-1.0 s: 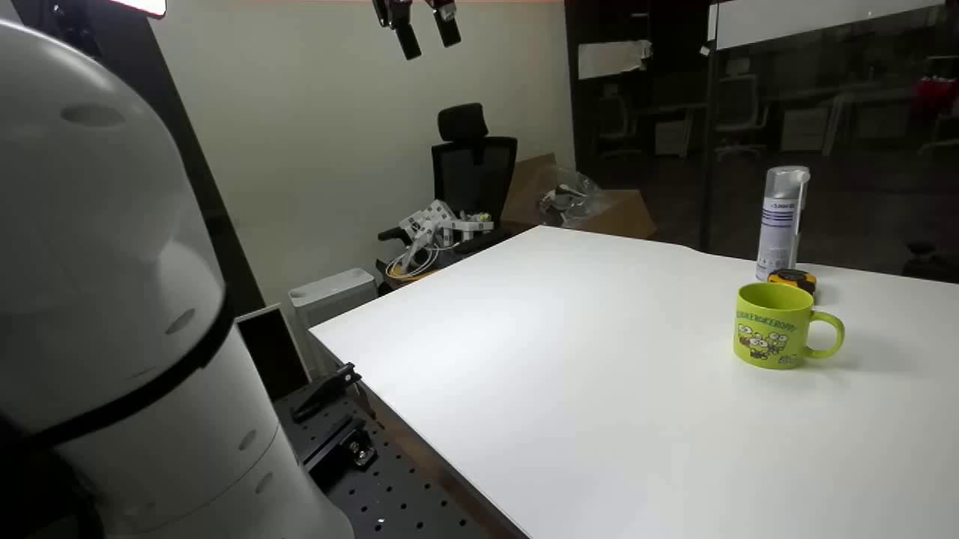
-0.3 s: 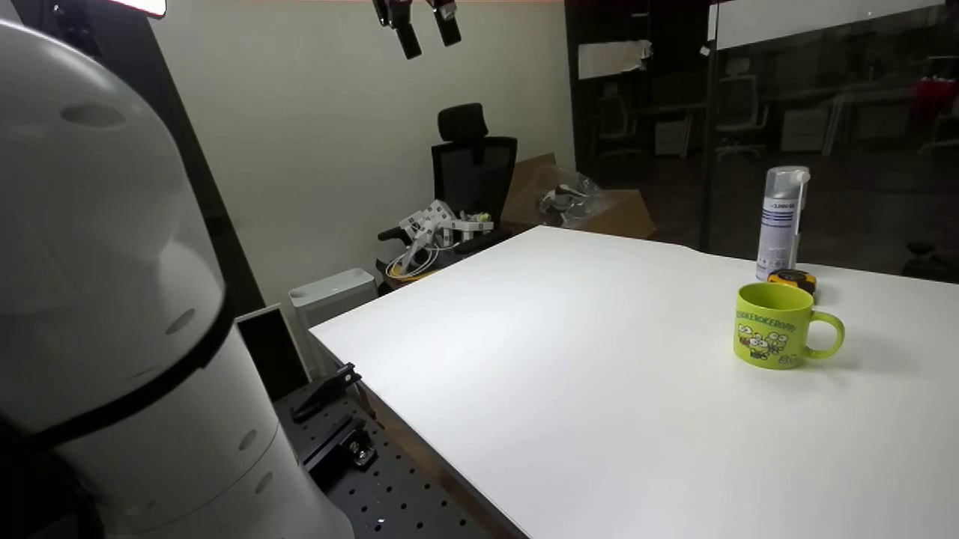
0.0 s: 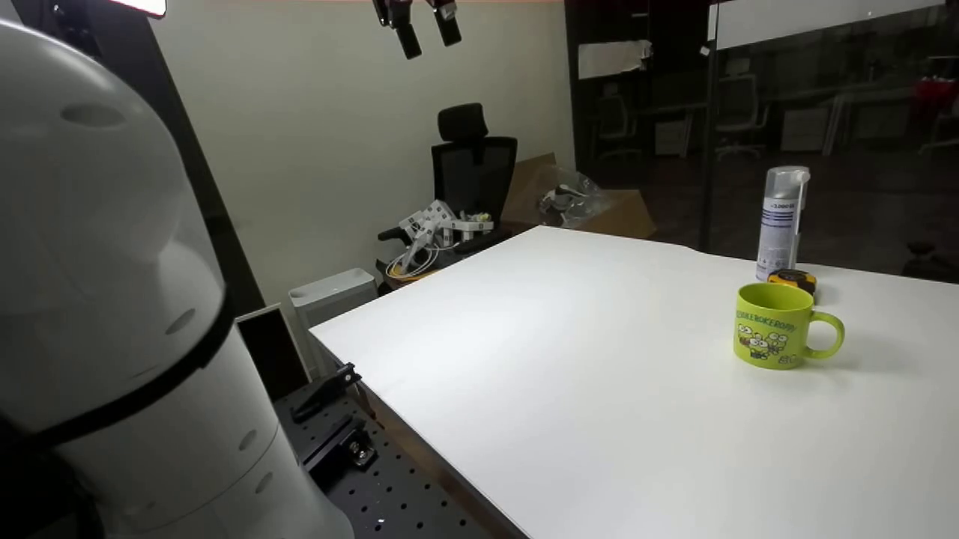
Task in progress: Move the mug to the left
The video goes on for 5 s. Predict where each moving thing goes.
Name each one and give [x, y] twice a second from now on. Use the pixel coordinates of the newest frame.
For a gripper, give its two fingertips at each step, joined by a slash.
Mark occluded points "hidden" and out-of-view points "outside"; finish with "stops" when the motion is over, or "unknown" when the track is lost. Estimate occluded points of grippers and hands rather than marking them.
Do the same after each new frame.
gripper: [454, 41]/[417, 54] [518, 59]/[475, 72] [630, 143]/[578, 143] [633, 153]/[576, 154] [715, 186]/[632, 192] [729, 190]/[646, 200] [804, 229]/[718, 241] [803, 245]/[721, 253] [743, 260]/[679, 255] [764, 282]/[698, 275] [771, 304]/[713, 294]

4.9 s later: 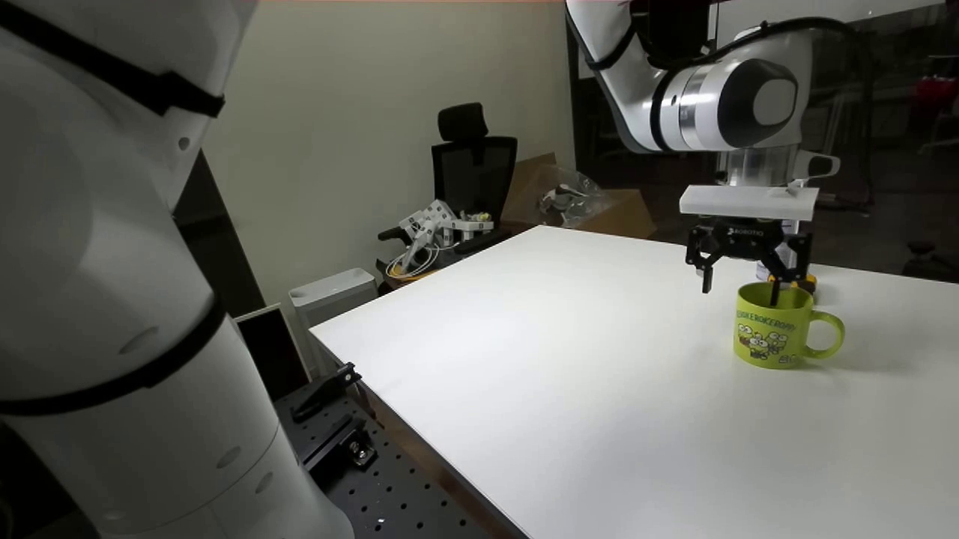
green cartoon mug: [781, 326] [780, 324] [779, 321] [761, 314] [729, 304] [691, 286] [675, 270] stops
gripper: [773, 301]/[710, 291] [757, 305]/[728, 299] [745, 300]/[738, 299] [745, 300]/[738, 298] [705, 288]/[699, 288] [663, 271]/[657, 271] [648, 257]/[643, 258] [645, 260]/[640, 260] [649, 262]/[644, 262] [655, 260]/[642, 261] [670, 252]/[633, 253]

